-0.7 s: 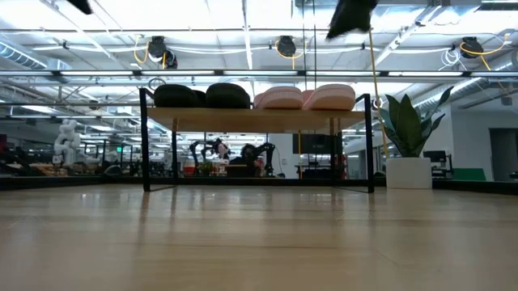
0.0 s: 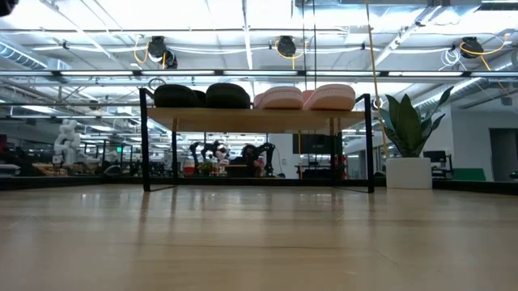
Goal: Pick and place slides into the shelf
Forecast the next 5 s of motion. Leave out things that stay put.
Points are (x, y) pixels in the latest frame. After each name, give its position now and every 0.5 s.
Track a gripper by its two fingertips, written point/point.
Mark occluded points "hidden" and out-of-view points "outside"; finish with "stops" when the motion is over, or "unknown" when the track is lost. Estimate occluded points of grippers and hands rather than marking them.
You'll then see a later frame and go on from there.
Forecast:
robot's left gripper: outside outside (98, 49)/(102, 25) (100, 39)/(99, 14) (105, 75)/(106, 51) (119, 95)/(123, 77) (109, 84)/(108, 66) (115, 104)/(113, 88) (119, 110)/(119, 96) stops
robot's right gripper: outside (366, 36)/(370, 47) (356, 61)/(360, 71) (400, 46)/(402, 62) (386, 88)/(390, 101) (387, 94)/(391, 104) (395, 84)/(398, 95) (396, 89)/(400, 100) (401, 112)/(408, 119) (393, 116)/(399, 121) (388, 95)/(393, 101)

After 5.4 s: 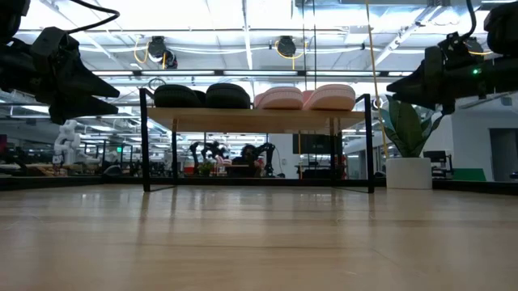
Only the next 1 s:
robot's right gripper: (387, 85)/(393, 92) (387, 96)/(392, 102) (387, 96)/(392, 103)

